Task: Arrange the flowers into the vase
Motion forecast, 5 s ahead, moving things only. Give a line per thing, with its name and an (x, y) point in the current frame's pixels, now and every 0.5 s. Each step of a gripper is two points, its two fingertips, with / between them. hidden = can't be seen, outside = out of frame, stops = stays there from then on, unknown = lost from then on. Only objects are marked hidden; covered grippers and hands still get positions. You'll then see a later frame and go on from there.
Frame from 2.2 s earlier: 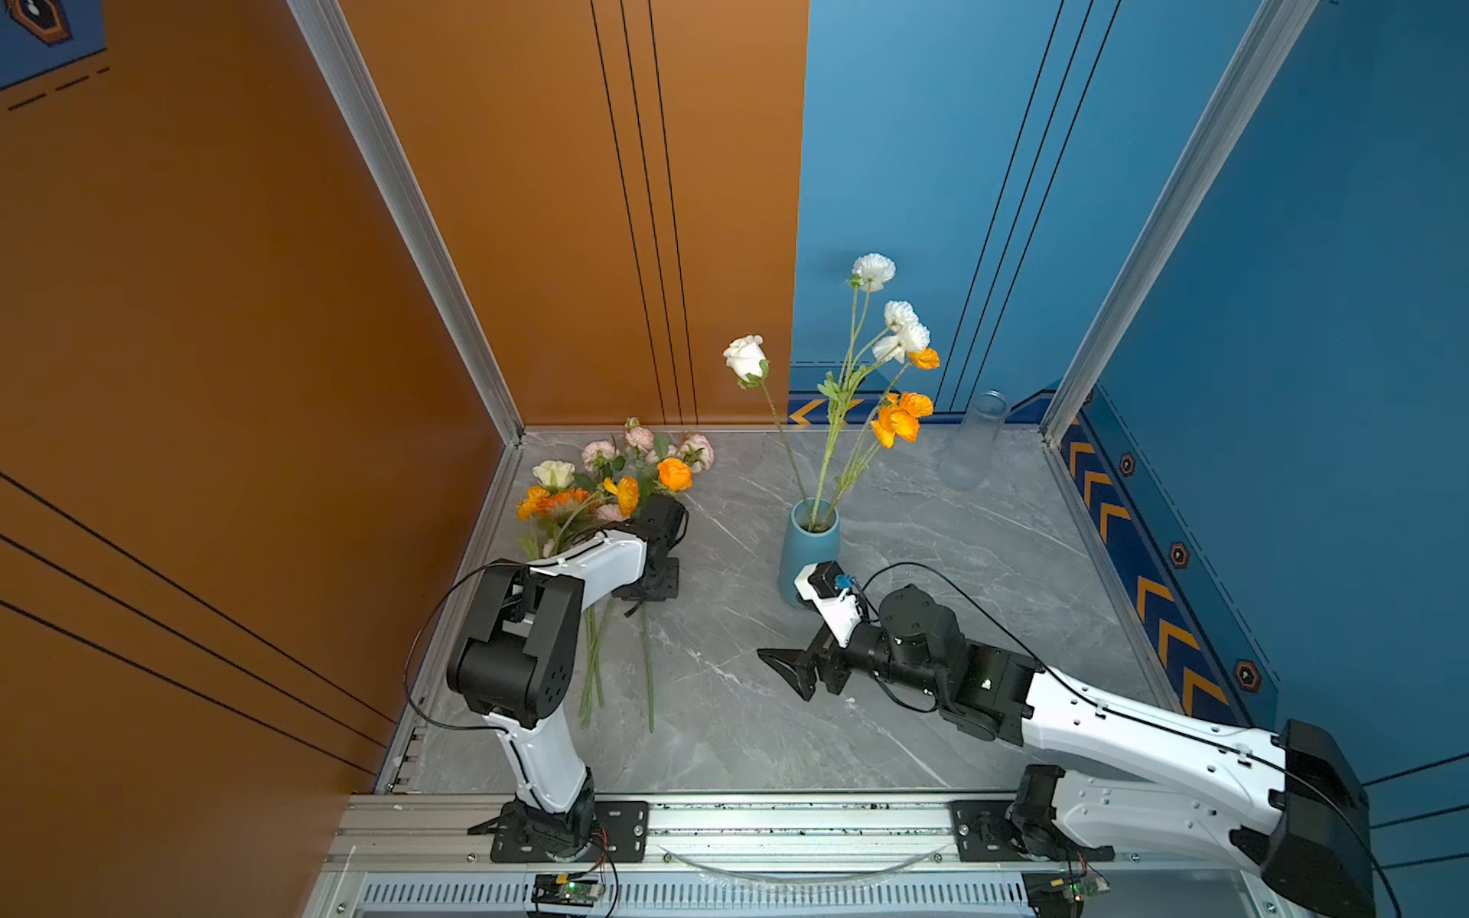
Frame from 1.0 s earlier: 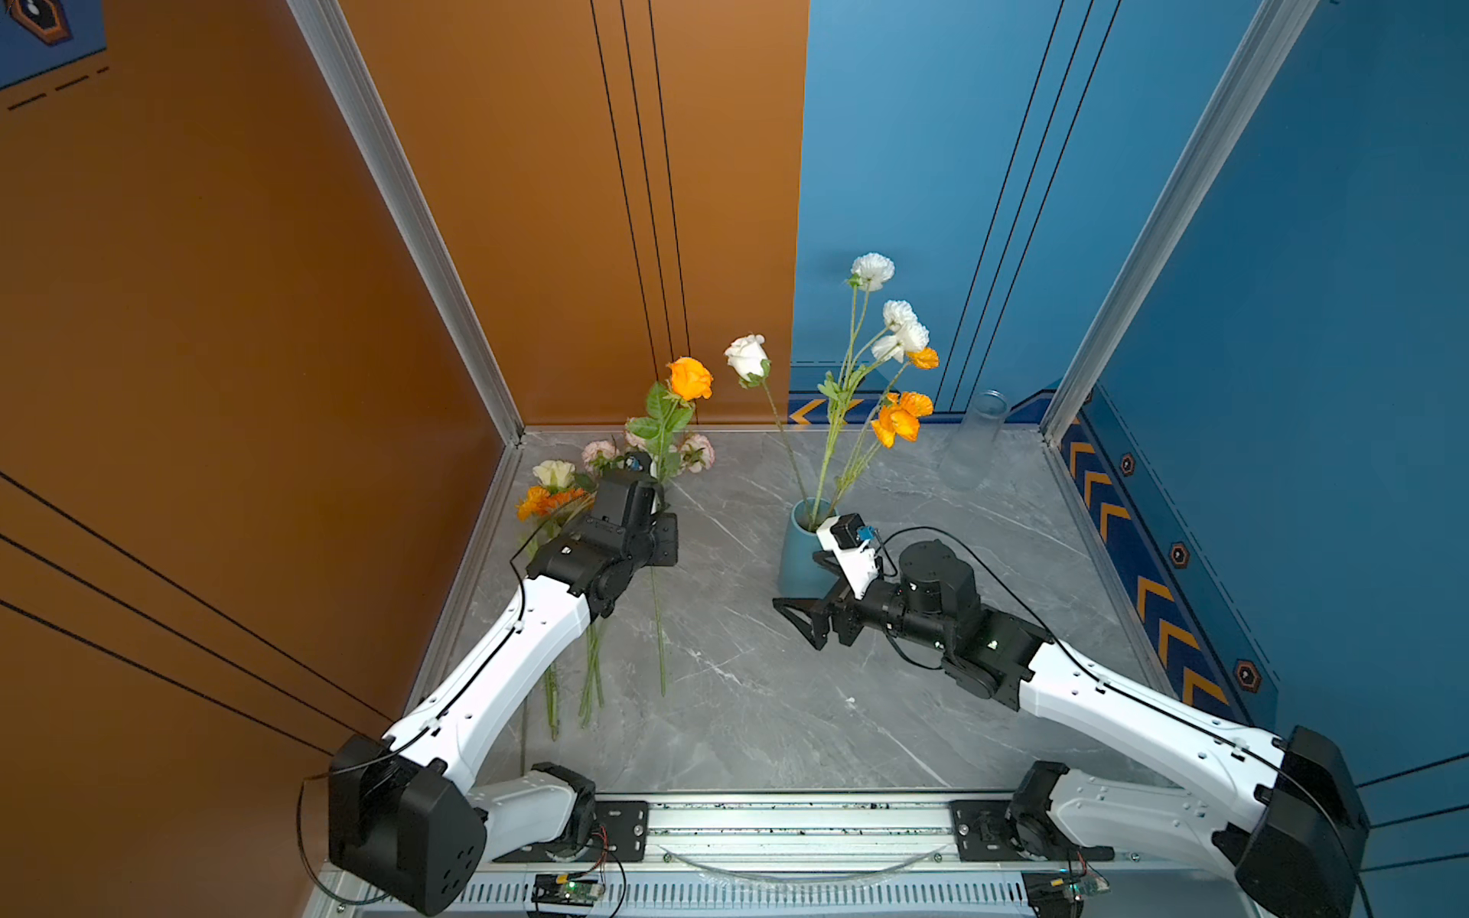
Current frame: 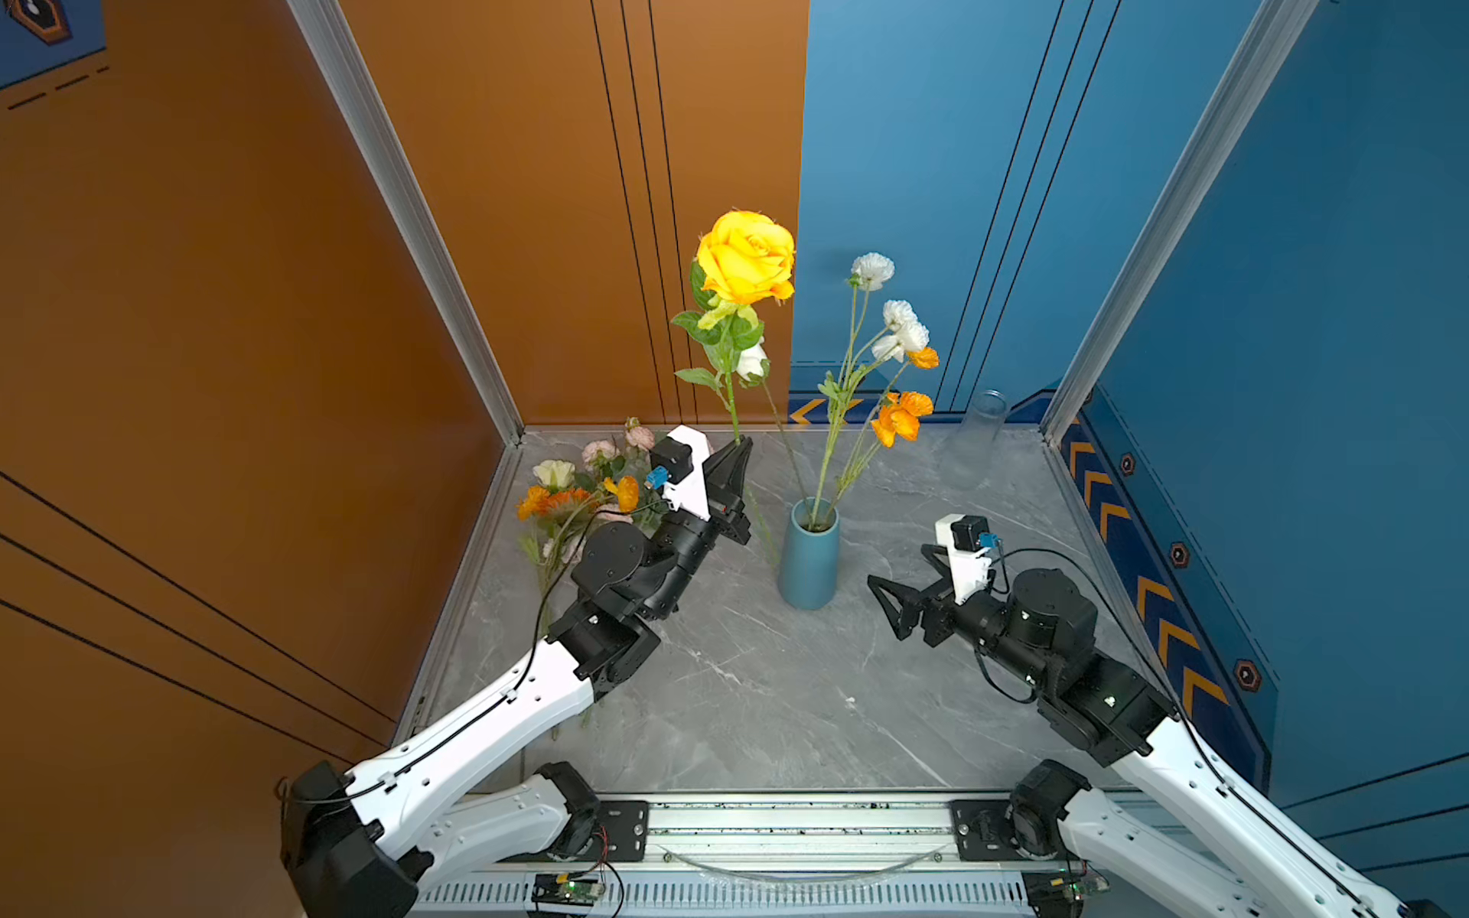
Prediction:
yellow-orange rose: (737, 340) (775, 348) (806, 381) (806, 399) (785, 448) (726, 452) stops
large pink peony spray: (645, 509) (645, 509) (645, 509) (645, 509) (645, 509) (645, 509) (645, 509) (645, 509) (645, 509) (640, 509) (623, 446)
orange poppy stem: (601, 546) (601, 546) (601, 546) (601, 546) (601, 546) (601, 546) (601, 546) (601, 546) (601, 546) (578, 549) (543, 559)
robot's left gripper: (747, 440)/(750, 442) (785, 409)/(788, 410) (804, 446)/(807, 447) (802, 471)/(805, 472) (792, 482)/(815, 491) (734, 484)/(791, 511) (654, 550)/(705, 566) (606, 602)/(642, 596) (613, 585)/(629, 582) (635, 583)/(637, 583) (615, 553)/(617, 553)
robot's right gripper: (869, 580)/(920, 551) (871, 584)/(922, 556) (857, 590)/(904, 559) (838, 597)/(881, 559) (838, 596)/(881, 558) (808, 591)/(845, 551) (787, 576)/(820, 541) (749, 613)/(782, 581) (752, 612)/(786, 584) (758, 611)/(793, 583) (738, 597)/(774, 568)

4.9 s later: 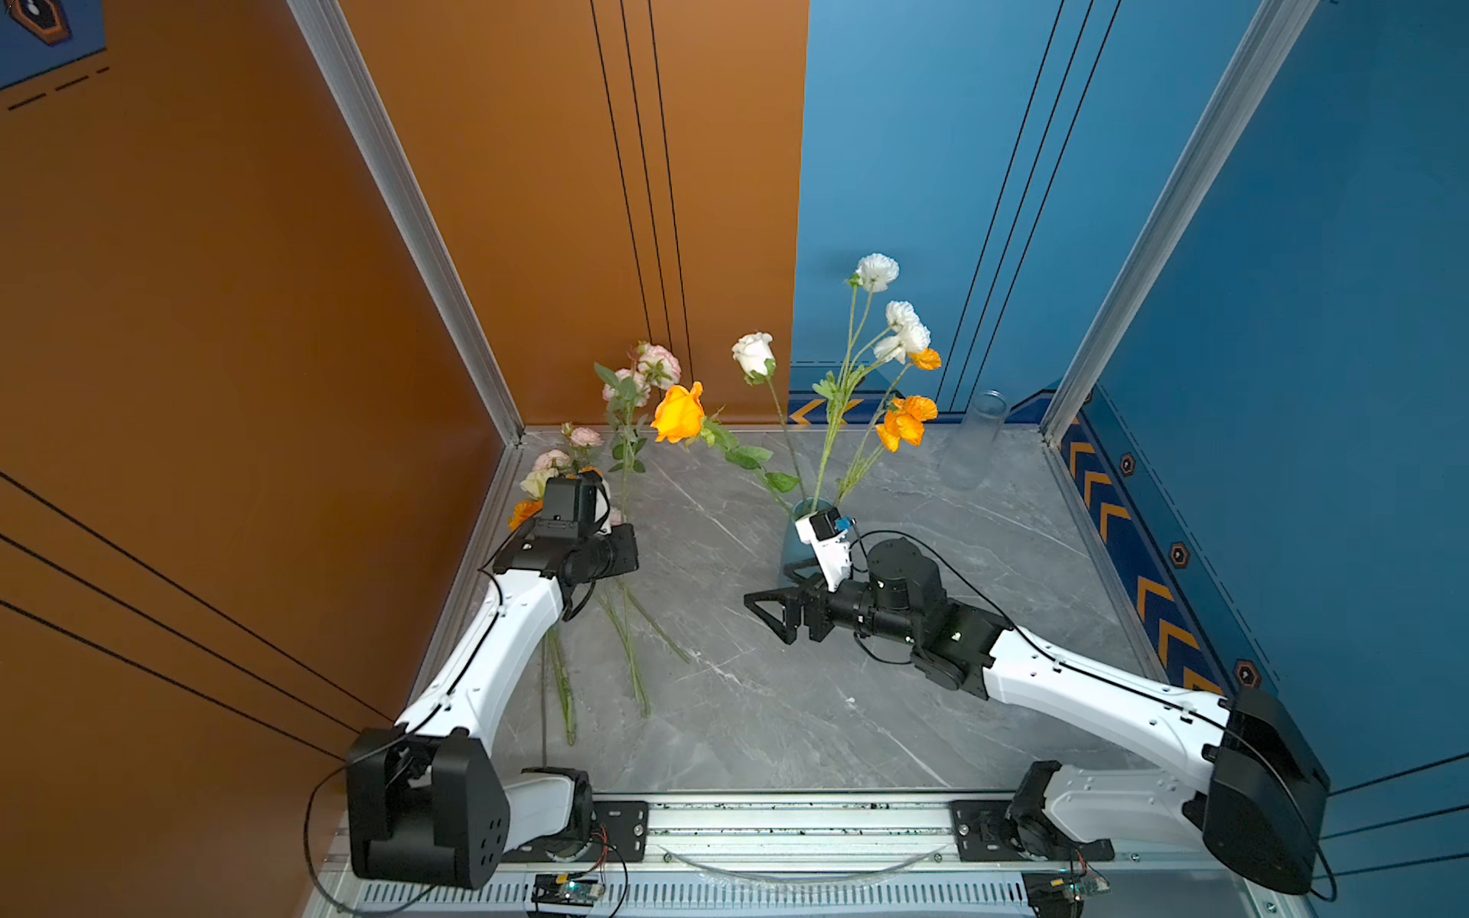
large pink peony spray: (629, 454) (586, 394) (625, 362) (636, 354) (615, 364) (710, 314) (806, 295) (902, 280) (919, 263) (923, 248) (878, 324)
orange poppy stem: (551, 558) (489, 566) (468, 567) stops
robot's left gripper: (624, 550)/(626, 549) (582, 545)/(585, 544) (624, 553)/(626, 554) (638, 560)/(640, 562) (642, 558)/(645, 560) (628, 542)/(679, 581) (679, 544)/(716, 593) (733, 562)/(761, 618) (729, 554)/(759, 610) stops
robot's right gripper: (746, 600)/(783, 572) (680, 588)/(717, 550) (629, 560)/(662, 509) (612, 548)/(628, 518) (612, 545)/(613, 543) (664, 511)/(665, 508) (802, 448)/(804, 445) (855, 408)/(858, 406) (840, 394)/(843, 393) (836, 386)/(839, 384) (820, 431)/(822, 429)

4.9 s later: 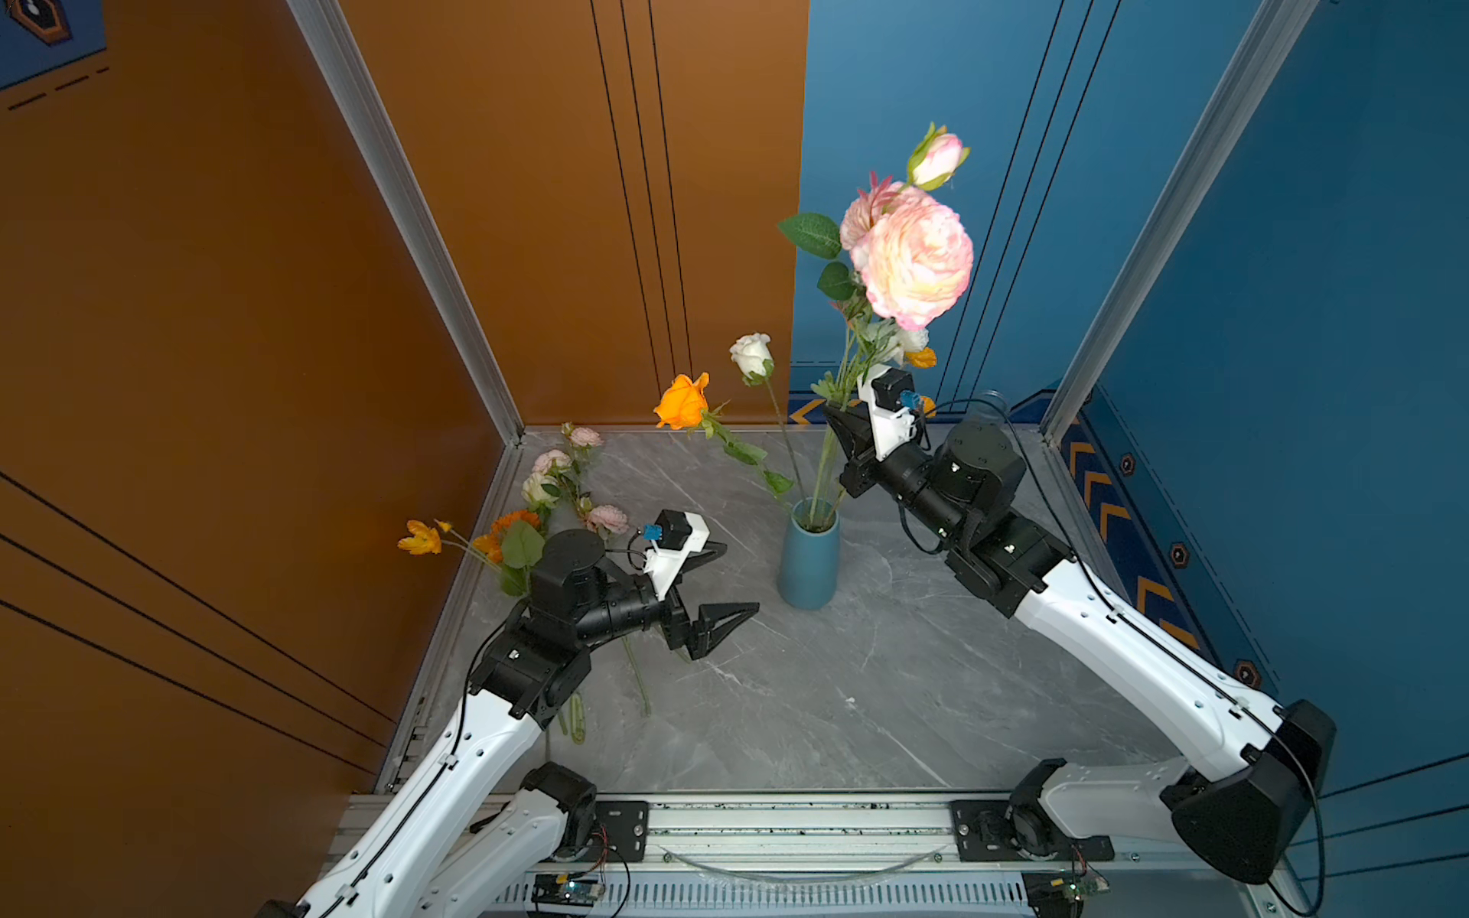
large pink peony spray: (881, 298) (870, 395) (833, 441) (790, 464) (799, 514) stops
robot's left gripper: (726, 550)/(756, 606) (726, 551)/(756, 607) (727, 551)/(757, 607) (730, 553)/(759, 608) (727, 546)/(765, 595) (753, 544)/(797, 587) (768, 540)/(811, 581) (781, 512)/(823, 549) (797, 502)/(837, 540) (803, 502)/(842, 539) (812, 508)/(844, 541)
robot's right gripper: (827, 408)/(829, 406) (819, 448)/(822, 445) (807, 477)/(819, 468) (806, 504)/(834, 486) (814, 542)/(866, 503) (853, 602)/(903, 562) (857, 637)/(901, 598) (832, 646)/(871, 604) (825, 642)/(863, 598) stops

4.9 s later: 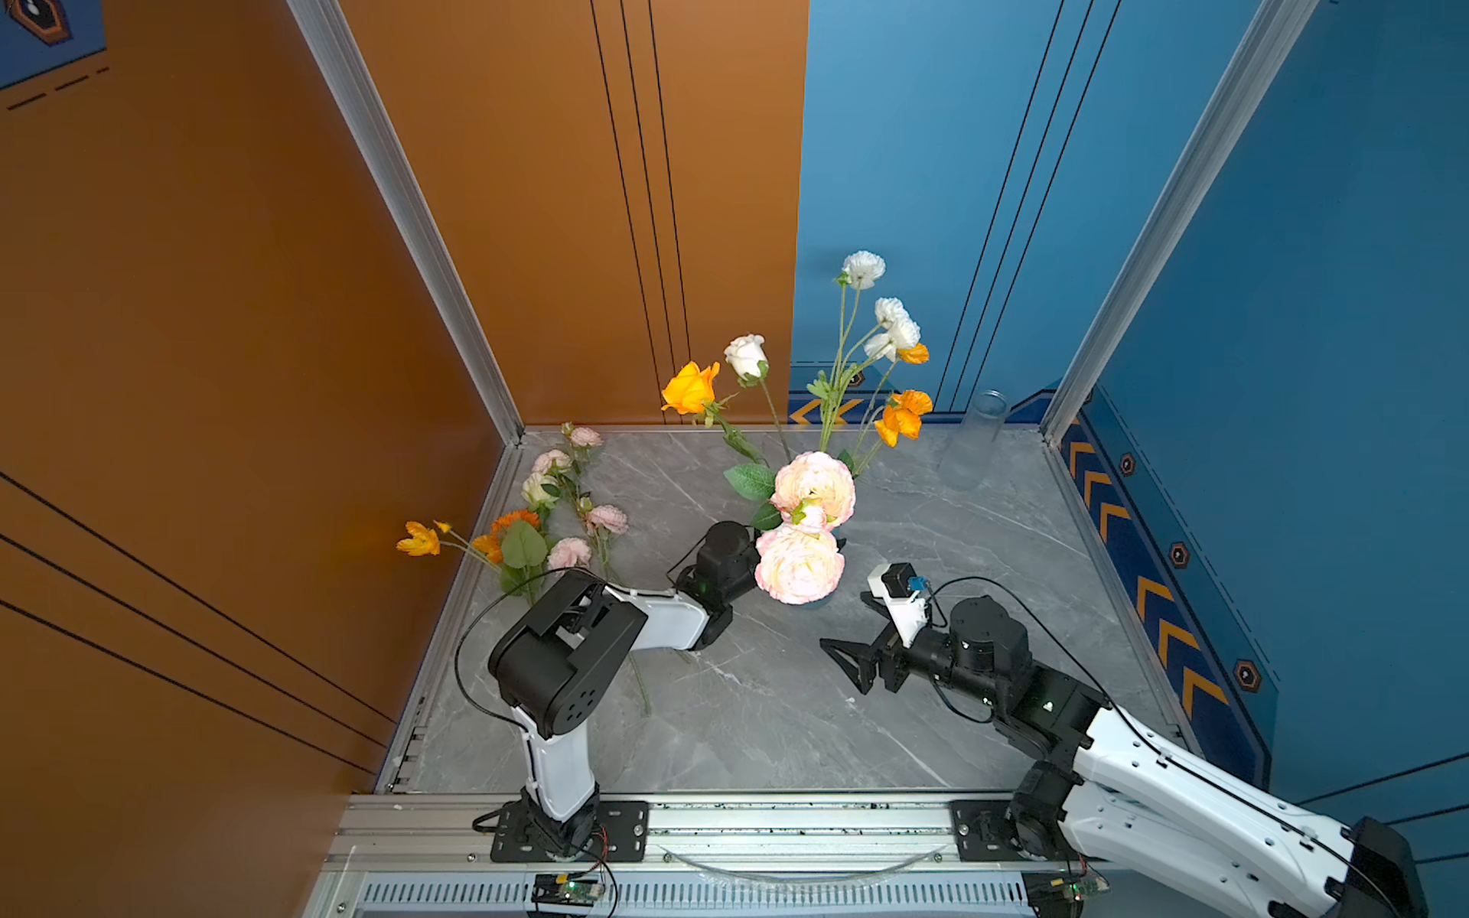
yellow-orange rose: (734, 434) (733, 437) (736, 436) (744, 400) (744, 365) (744, 337) (759, 324) (756, 322) (751, 325) stops
large pink peony spray: (799, 519) (789, 514) (788, 498) (790, 464) (791, 420) (792, 379) (797, 365) stops
teal vase: (808, 558) (812, 559) (818, 559) (823, 534) (823, 498) (824, 463) (830, 445) (817, 443) stops
robot's left gripper: (811, 508)/(844, 541) (815, 509)/(847, 543) (818, 508)/(849, 542) (825, 485)/(855, 519) (826, 441)/(857, 475) (827, 409)/(855, 440) (841, 393)/(866, 423) (820, 391)/(844, 419) stops
robot's right gripper: (822, 642)/(860, 598) (820, 640)/(858, 596) (858, 592)/(904, 562) (862, 582)/(906, 552) (865, 562)/(910, 535) (864, 529)/(909, 504) (873, 523)/(919, 502) (879, 529)/(926, 507) (881, 533)/(928, 512) stops

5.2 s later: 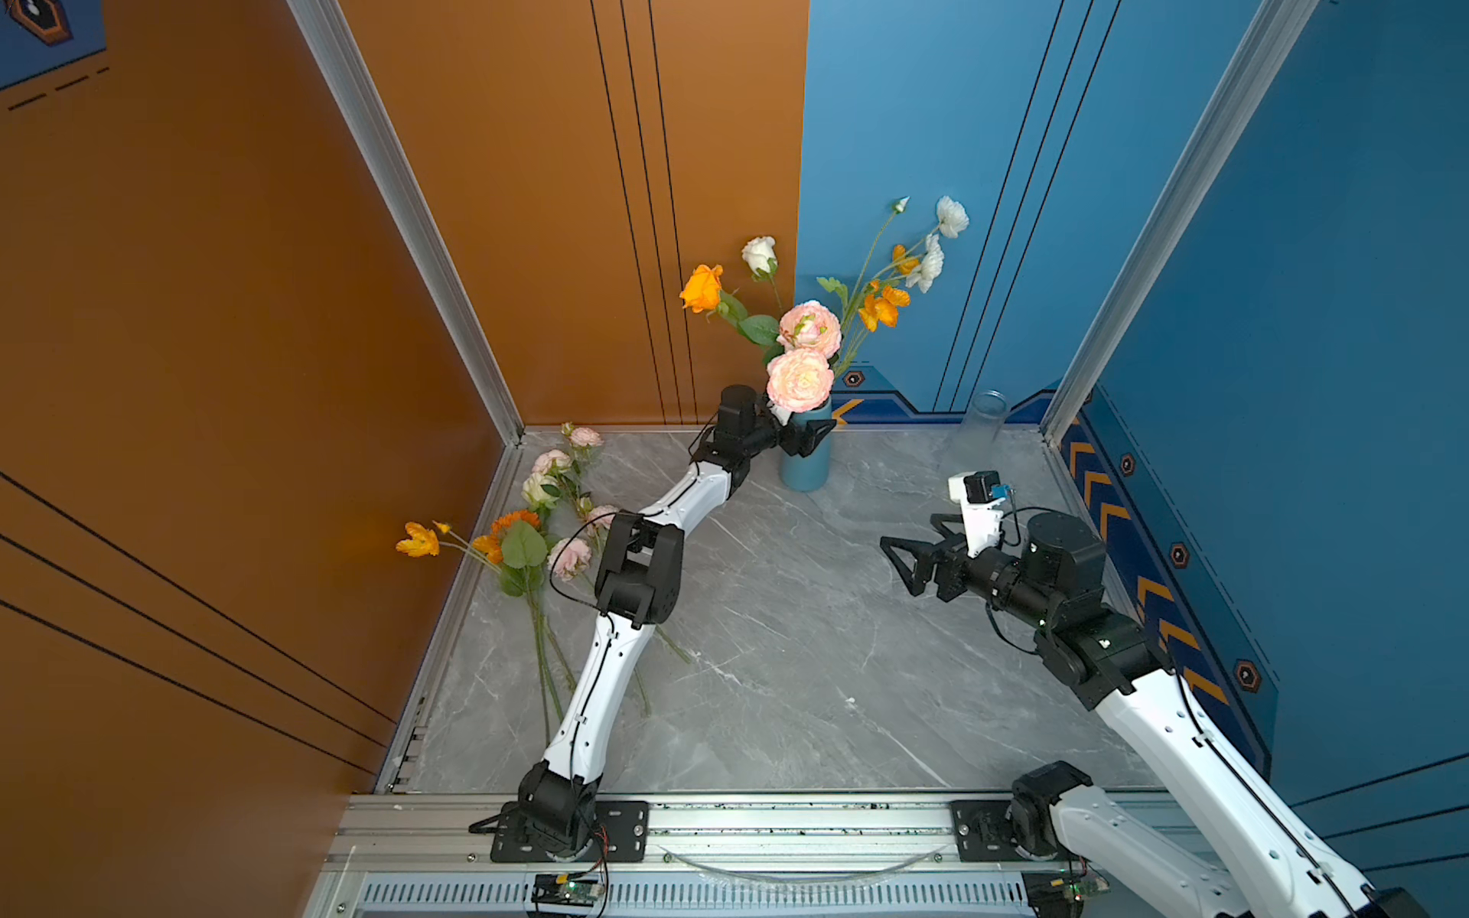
clear glass vase: (978, 434) (978, 434) (978, 434) (978, 434) (978, 434) (978, 434) (978, 434) (978, 434) (976, 434) (966, 436) (904, 468)
robot's left gripper: (808, 394)/(834, 418) (806, 387)/(836, 416) (805, 375)/(837, 407) (797, 400)/(828, 430) (783, 406)/(816, 436) (737, 454)/(777, 480) (831, 540)/(877, 586) (834, 561)/(879, 613) (835, 570)/(877, 623) (833, 577)/(874, 630) (772, 552)/(820, 587)
robot's right gripper: (883, 541)/(931, 519) (884, 542)/(932, 521) (888, 541)/(936, 520) (897, 546)/(946, 526) (918, 557)/(968, 542) (961, 529)/(1015, 538) (982, 455)/(1034, 459) (969, 417)/(1018, 414) (957, 420)/(997, 416) (953, 423)/(983, 418) (882, 459)/(911, 443)

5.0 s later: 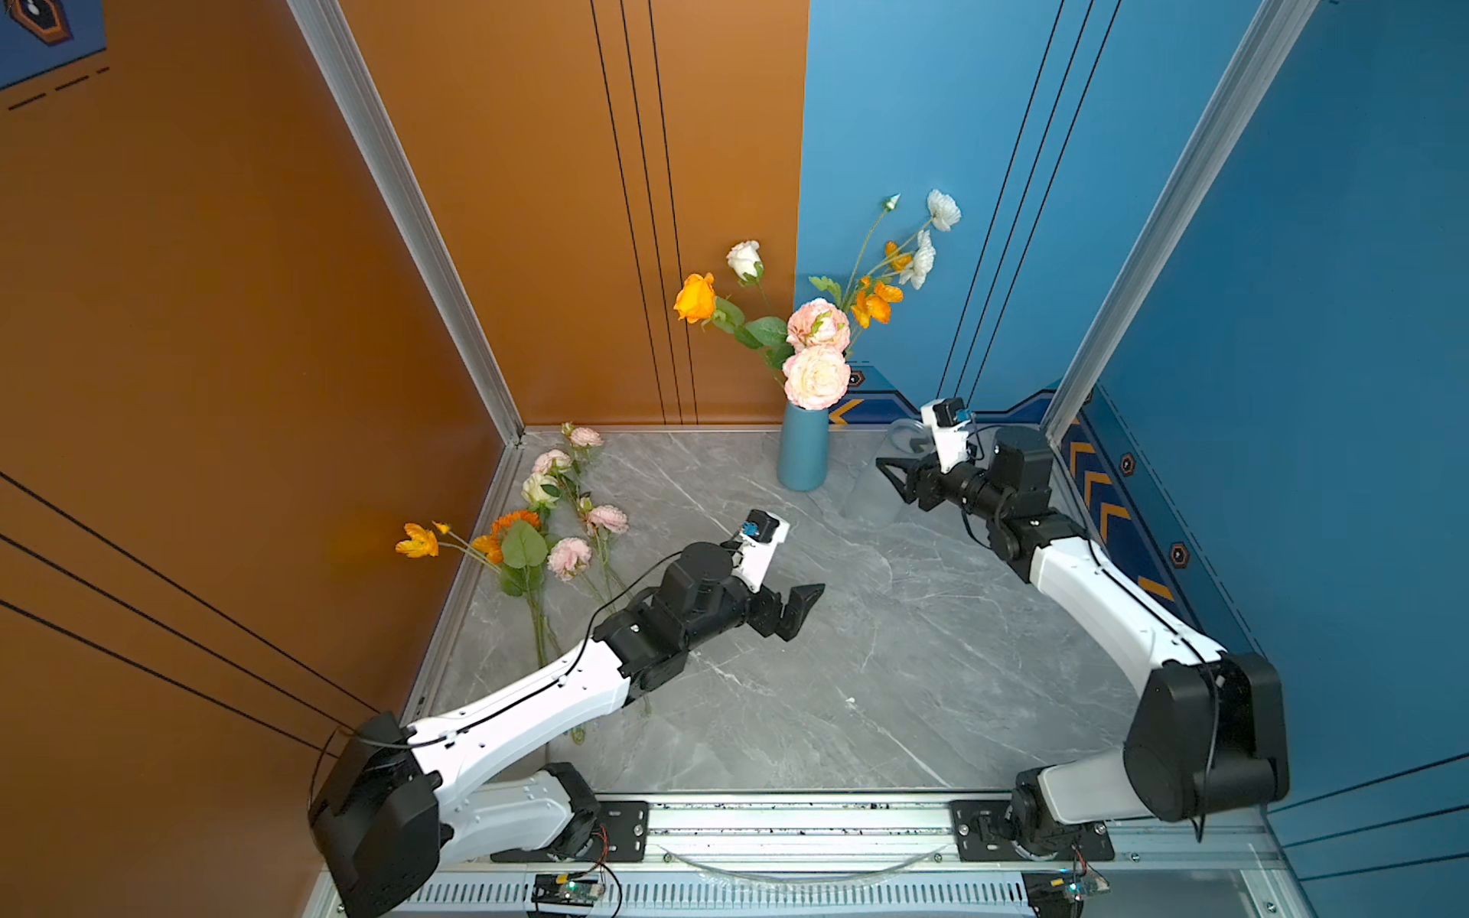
clear glass vase: (904, 468) (839, 557) (803, 612) stops
small pink flower stem: (604, 590) (604, 590) (604, 590) (604, 590) (604, 590) (604, 590) (604, 590) (604, 589) (607, 588) (602, 581) (565, 539)
robot's left gripper: (772, 552)/(820, 587) (701, 583)/(750, 590) (684, 613)/(732, 615) (683, 615)/(732, 615) (679, 613)/(727, 612) (619, 601)/(664, 592) (613, 634)/(637, 626) (611, 635)/(625, 629) (617, 633)/(625, 630) (611, 624)/(614, 622) (590, 587)/(593, 585)
robot's right gripper: (882, 459)/(911, 443) (806, 554)/(830, 526) (783, 612)/(806, 580) (777, 615)/(803, 581) (772, 614)/(809, 568) (815, 622)/(860, 570) (741, 697)/(776, 625) (708, 710)/(742, 642) (708, 709)/(742, 640) (716, 689)/(752, 623) (713, 667)/(748, 603)

